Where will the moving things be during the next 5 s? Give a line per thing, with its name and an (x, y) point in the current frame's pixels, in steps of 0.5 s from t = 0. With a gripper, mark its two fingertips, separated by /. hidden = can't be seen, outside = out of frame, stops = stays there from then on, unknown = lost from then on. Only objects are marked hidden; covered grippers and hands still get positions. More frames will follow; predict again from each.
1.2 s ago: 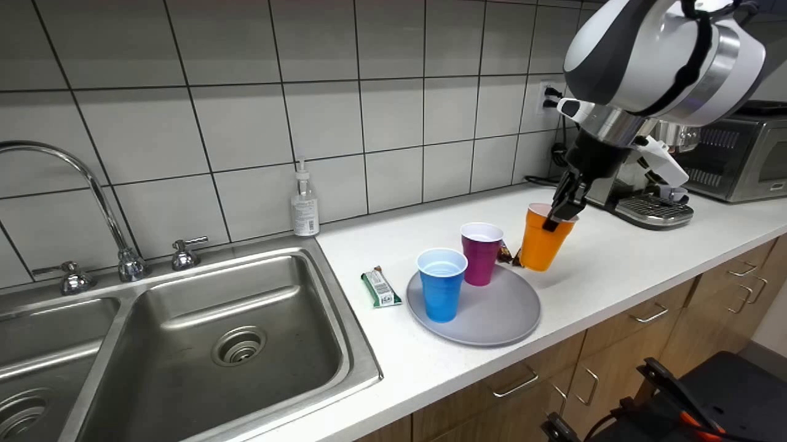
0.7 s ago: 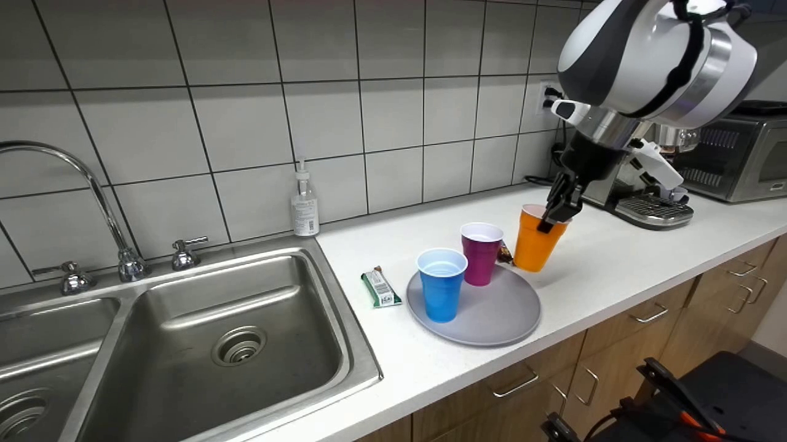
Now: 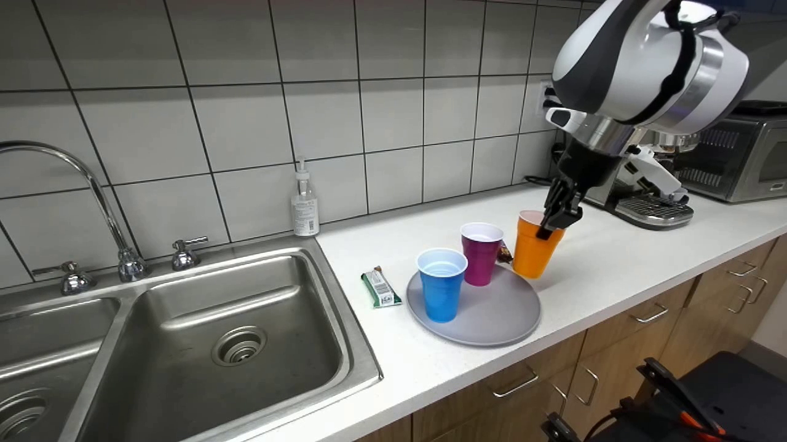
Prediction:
orange plastic cup: (535, 243) (531, 248) (526, 254) (521, 260) (519, 266) stops
gripper: (542, 236)/(542, 237) (536, 240)/(537, 242) (531, 246)/(532, 248) (526, 253)/(526, 255) (523, 260)/(524, 261) (522, 263)/(523, 265) (521, 261)/(526, 274) (520, 248)/(531, 277) (525, 238)/(536, 267) (548, 219)/(554, 245) (576, 197)/(579, 223)

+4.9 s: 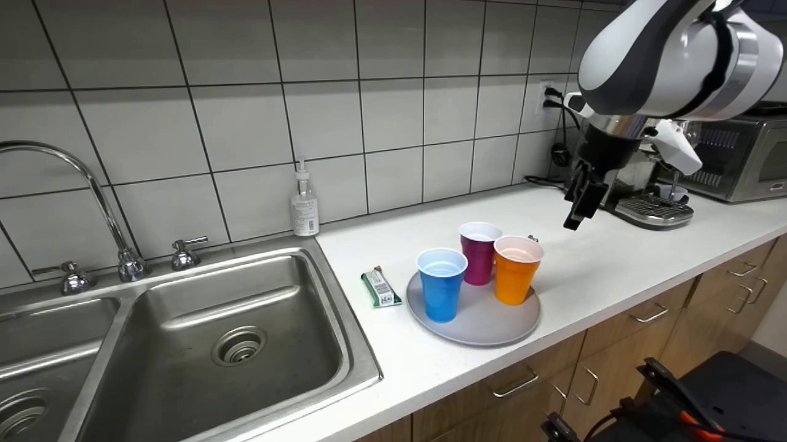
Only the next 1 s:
gripper: (568, 201)/(571, 227) (601, 189)/(602, 213) (622, 187)/(620, 210)

